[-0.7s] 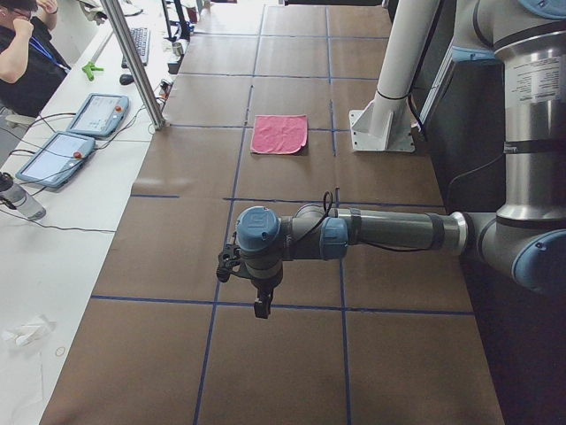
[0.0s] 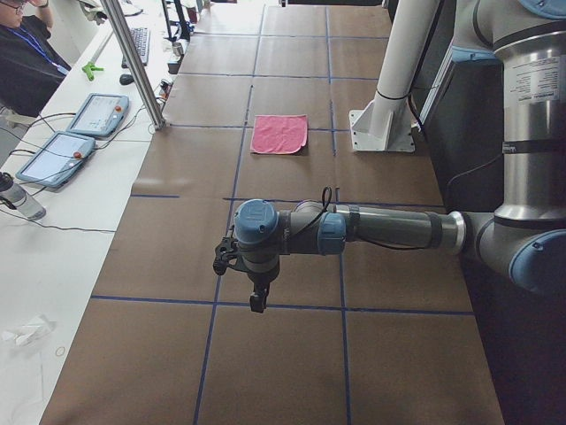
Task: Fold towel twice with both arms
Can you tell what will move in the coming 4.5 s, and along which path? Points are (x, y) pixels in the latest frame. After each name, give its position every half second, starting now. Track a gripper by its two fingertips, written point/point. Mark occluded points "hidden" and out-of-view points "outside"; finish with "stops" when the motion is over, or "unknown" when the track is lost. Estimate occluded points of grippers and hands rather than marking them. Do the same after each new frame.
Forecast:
left gripper: (256, 312)/(258, 308) (254, 271)/(254, 268) (252, 230)/(250, 227) (250, 189)/(246, 187) (273, 159)/(272, 158) (284, 156)/(282, 154) (295, 153)/(293, 151) (299, 152)/(297, 149) stops
right gripper: (283, 7)/(283, 5) (277, 17)/(277, 15) (272, 27)/(272, 25) (266, 37)/(266, 35) (272, 66)/(273, 65) (283, 79)/(284, 76) (294, 91)/(295, 88) (298, 95)/(299, 92) stops

